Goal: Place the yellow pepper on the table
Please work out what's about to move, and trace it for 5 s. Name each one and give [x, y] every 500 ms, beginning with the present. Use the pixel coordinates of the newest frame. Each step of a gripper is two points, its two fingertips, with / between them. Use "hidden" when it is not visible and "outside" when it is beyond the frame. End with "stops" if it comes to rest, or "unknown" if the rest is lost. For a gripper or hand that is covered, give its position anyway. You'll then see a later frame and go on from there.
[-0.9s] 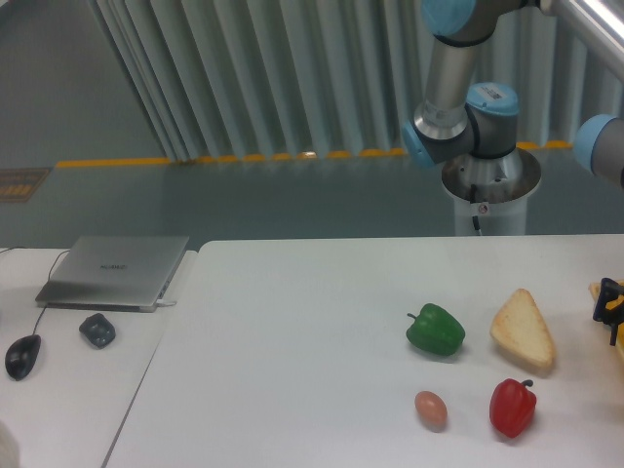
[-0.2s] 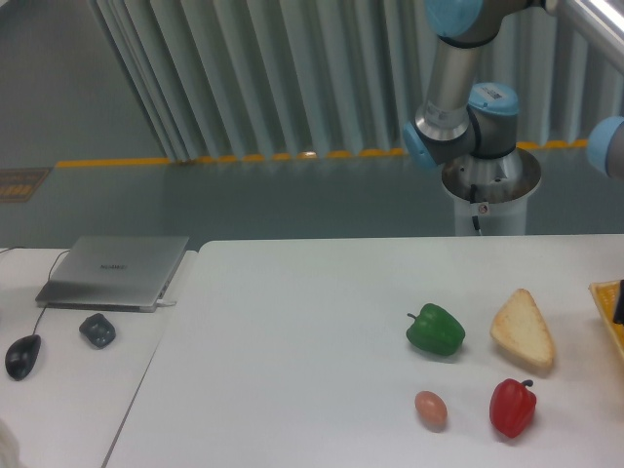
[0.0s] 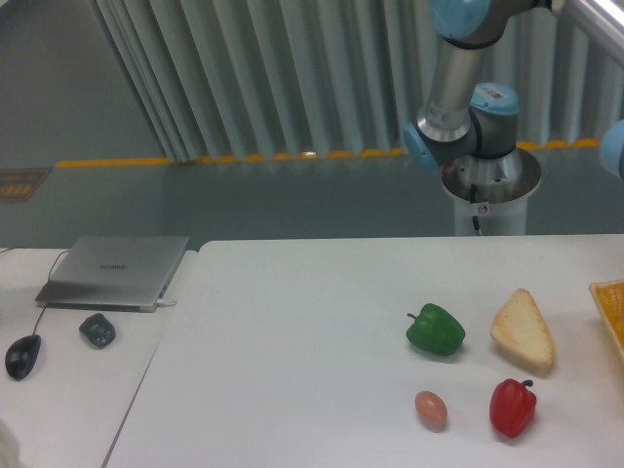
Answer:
yellow bell pepper: hidden hidden hidden hidden hidden hidden hidden hidden [594, 376] [579, 381] [577, 385]
gripper: outside outside outside outside outside outside outside outside [609, 368]/[584, 366] [594, 376]/[565, 373] [600, 382]/[561, 378]

